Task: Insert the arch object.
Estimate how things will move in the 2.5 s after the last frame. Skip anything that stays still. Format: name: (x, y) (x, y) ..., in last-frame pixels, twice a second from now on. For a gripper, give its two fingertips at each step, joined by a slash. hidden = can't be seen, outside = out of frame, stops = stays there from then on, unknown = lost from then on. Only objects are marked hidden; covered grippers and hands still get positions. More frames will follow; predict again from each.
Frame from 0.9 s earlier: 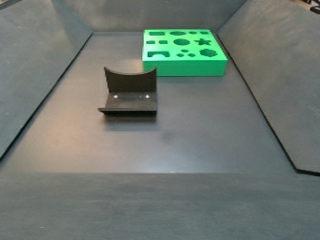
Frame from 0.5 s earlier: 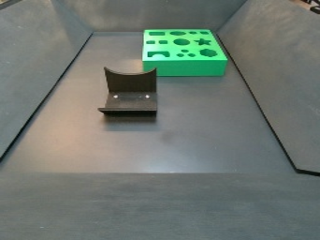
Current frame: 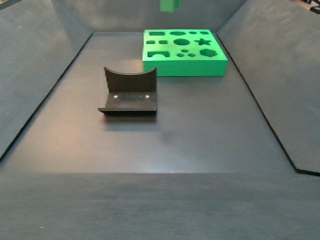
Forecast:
green arch-shaped peg: (170, 2) (167, 5) (166, 13) (166, 24) (162, 32) (158, 38)
robot gripper: outside outside outside (161, 28)/(162, 23) (156, 33)/(157, 28) (152, 38)/(153, 33)

